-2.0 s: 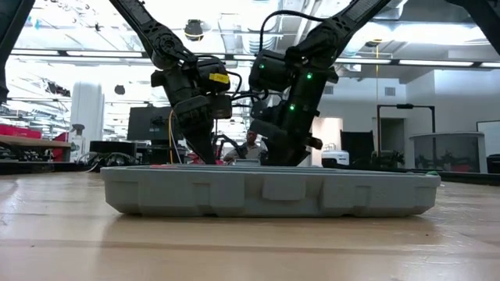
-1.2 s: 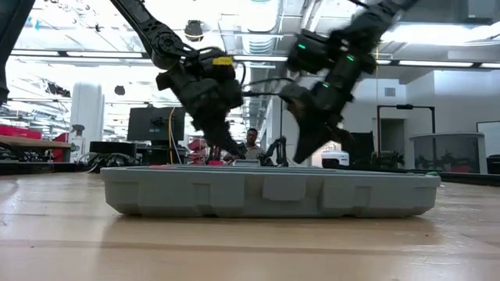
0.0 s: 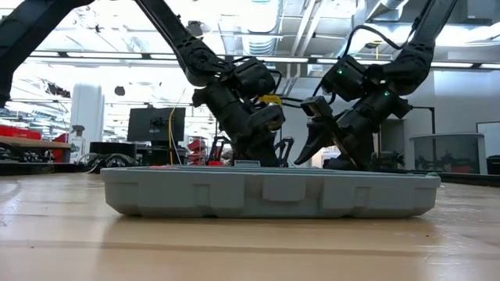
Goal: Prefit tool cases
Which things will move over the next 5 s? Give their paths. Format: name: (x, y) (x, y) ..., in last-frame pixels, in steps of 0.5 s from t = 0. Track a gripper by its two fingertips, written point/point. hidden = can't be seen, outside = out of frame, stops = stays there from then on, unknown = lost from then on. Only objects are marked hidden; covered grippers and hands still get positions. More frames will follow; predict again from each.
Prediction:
gray plastic tool case: (270, 190) (270, 190) (270, 190) (270, 190) (271, 191) (277, 192) (300, 194) (322, 196) (339, 200) stops
hex key set in red holder: hidden hidden hidden hidden (296, 137) (282, 136) (281, 133) (280, 130) (315, 153) (310, 161) (312, 165)
left gripper: (277, 173)/(258, 171) (286, 174)/(270, 172) (288, 173)/(271, 171) (273, 169)/(259, 167) (232, 161)/(224, 159) (186, 176)/(173, 174) (192, 177)/(179, 175) (198, 178)/(185, 176) (221, 178)/(208, 176) stops
right gripper: (295, 164)/(320, 171) (296, 164)/(320, 171) (297, 165)/(312, 171) (303, 163)/(309, 164) (295, 132)/(300, 134) (283, 130)/(289, 133) (282, 126)/(288, 130) (281, 123)/(288, 127) (317, 150)/(312, 147) (312, 162)/(308, 158) (315, 163)/(311, 159)

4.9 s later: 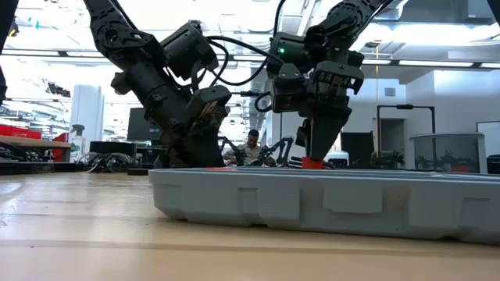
gray plastic tool case: (339, 203) (341, 202) (345, 200) (347, 197) (347, 197) (347, 198) (348, 198) (348, 198) (328, 198) (314, 193) (304, 191)
left gripper: (221, 178)/(208, 176) (221, 178)/(208, 176) (220, 178)/(207, 176) (236, 167)/(228, 165) (246, 160)/(240, 158) (248, 155)/(242, 155) (260, 142)/(254, 141) (242, 158)/(236, 157) (205, 180)/(194, 176) (193, 178)/(183, 175) (188, 157)/(182, 154)
right gripper: (316, 162)/(311, 158) (315, 167)/(311, 163) (316, 167)/(315, 163) (313, 167)/(316, 164) (313, 171)/(319, 170) (312, 172)/(317, 171) (335, 162)/(342, 163) (387, 166)/(393, 165) (343, 181)/(354, 180) (308, 176)/(318, 176) (304, 138)/(309, 141)

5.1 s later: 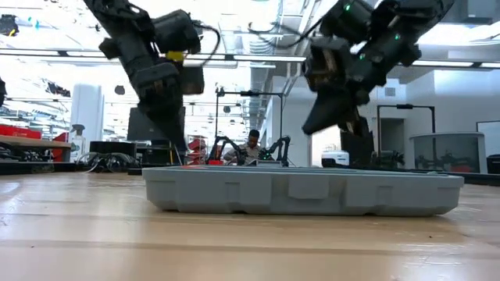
left gripper: (187, 152)/(182, 150) (207, 146)/(211, 144) (212, 166)/(219, 163) (214, 165)/(225, 162) (215, 161)/(225, 157) (217, 156)/(223, 152) (217, 155)/(224, 151) (217, 156)/(226, 152) (216, 162)/(225, 158) (214, 169)/(223, 166) (216, 172)/(222, 170)
right gripper: (303, 130)/(307, 133) (300, 115)/(306, 127) (296, 111)/(309, 134) (295, 110)/(309, 135) (295, 110)/(309, 135) (295, 110)/(309, 135) (295, 110)/(309, 135) (295, 111)/(309, 135) (295, 111)/(309, 135) stops

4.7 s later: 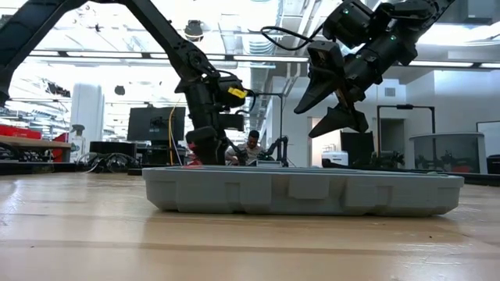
orange-red tape measure: hidden hidden (223, 146) (263, 122) (289, 104) (303, 125) (313, 144) (314, 154) (312, 164) stops
left gripper: (214, 172)/(223, 169) (217, 171)/(221, 169) (222, 150)/(226, 145) (262, 126)/(266, 119) (286, 110)/(292, 101) (286, 135)/(307, 121) (294, 158)/(319, 140) (298, 150)/(315, 136) (300, 136)/(308, 127) (298, 125)/(305, 118) (294, 119)/(302, 112)
right gripper: (295, 112)/(309, 136) (294, 116)/(311, 138) (306, 119)/(324, 139) (340, 121)/(356, 143) (361, 124)/(374, 150) (364, 120)/(376, 148) (365, 115)/(375, 144) (362, 118)/(373, 145) (359, 122)/(371, 148) (337, 132)/(351, 157) (319, 139)/(330, 160)

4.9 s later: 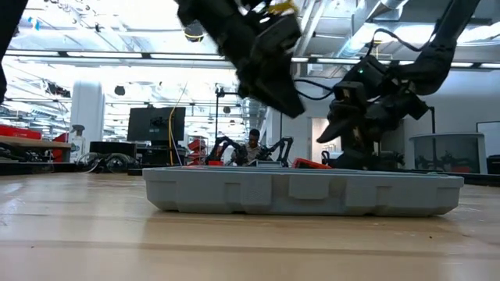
gray plastic tool case: (302, 190) (302, 190) (302, 190) (302, 190) (305, 192) (320, 199) (320, 197) (319, 195) (320, 194) (323, 194) (324, 194)
orange-red tape measure: (312, 165) (319, 162) (316, 146) (313, 131) (301, 120) (255, 131) (281, 143) (306, 155) (326, 160) (336, 157) (335, 162)
left gripper: (295, 117)/(303, 111) (289, 125)/(299, 118) (287, 134)/(296, 128) (284, 144)/(293, 137) (279, 156)/(287, 150) (266, 179)/(270, 173) (265, 179)/(270, 173) (265, 179)/(270, 173) (266, 179)/(271, 173) (269, 179)/(274, 173) (270, 179)/(276, 173)
right gripper: (317, 140)/(331, 165) (324, 131)/(327, 136) (318, 110)/(321, 114) (312, 89)/(315, 93) (301, 74)/(302, 77) (265, 84)/(267, 86) (281, 99)/(283, 102) (297, 114)/(300, 119) (312, 120)/(316, 125) (328, 112)/(331, 117) (357, 131)/(361, 135)

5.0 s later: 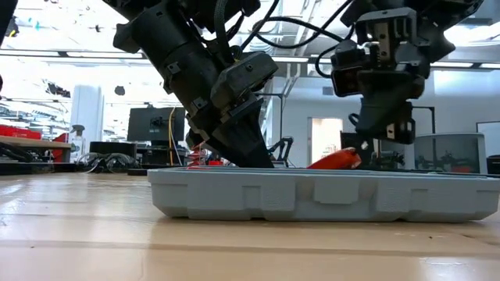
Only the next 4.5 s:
gray plastic tool case: (324, 194) (326, 194) (327, 195) (330, 195) (331, 195) (332, 195) (333, 192) (334, 188) (333, 188) (329, 187)
orange-red tape measure: (335, 162) (337, 162) (338, 164) (344, 164) (344, 164) (344, 164) (337, 163) (325, 162) stops
left gripper: (270, 179)/(276, 173) (271, 179)/(277, 173) (273, 178)/(279, 173) (291, 157)/(301, 151) (307, 164)/(317, 158) (324, 172)/(333, 166) (329, 175)/(337, 170) (323, 170)/(331, 166) (319, 168)/(325, 163) (295, 176)/(302, 172)
right gripper: (357, 131)/(361, 135) (345, 113)/(346, 137) (331, 95)/(336, 127) (335, 109)/(340, 130) (344, 130)/(349, 143) (353, 150)/(358, 157) (355, 162)/(360, 165) (344, 160)/(349, 163) (337, 158)/(343, 162) (337, 159)/(343, 164)

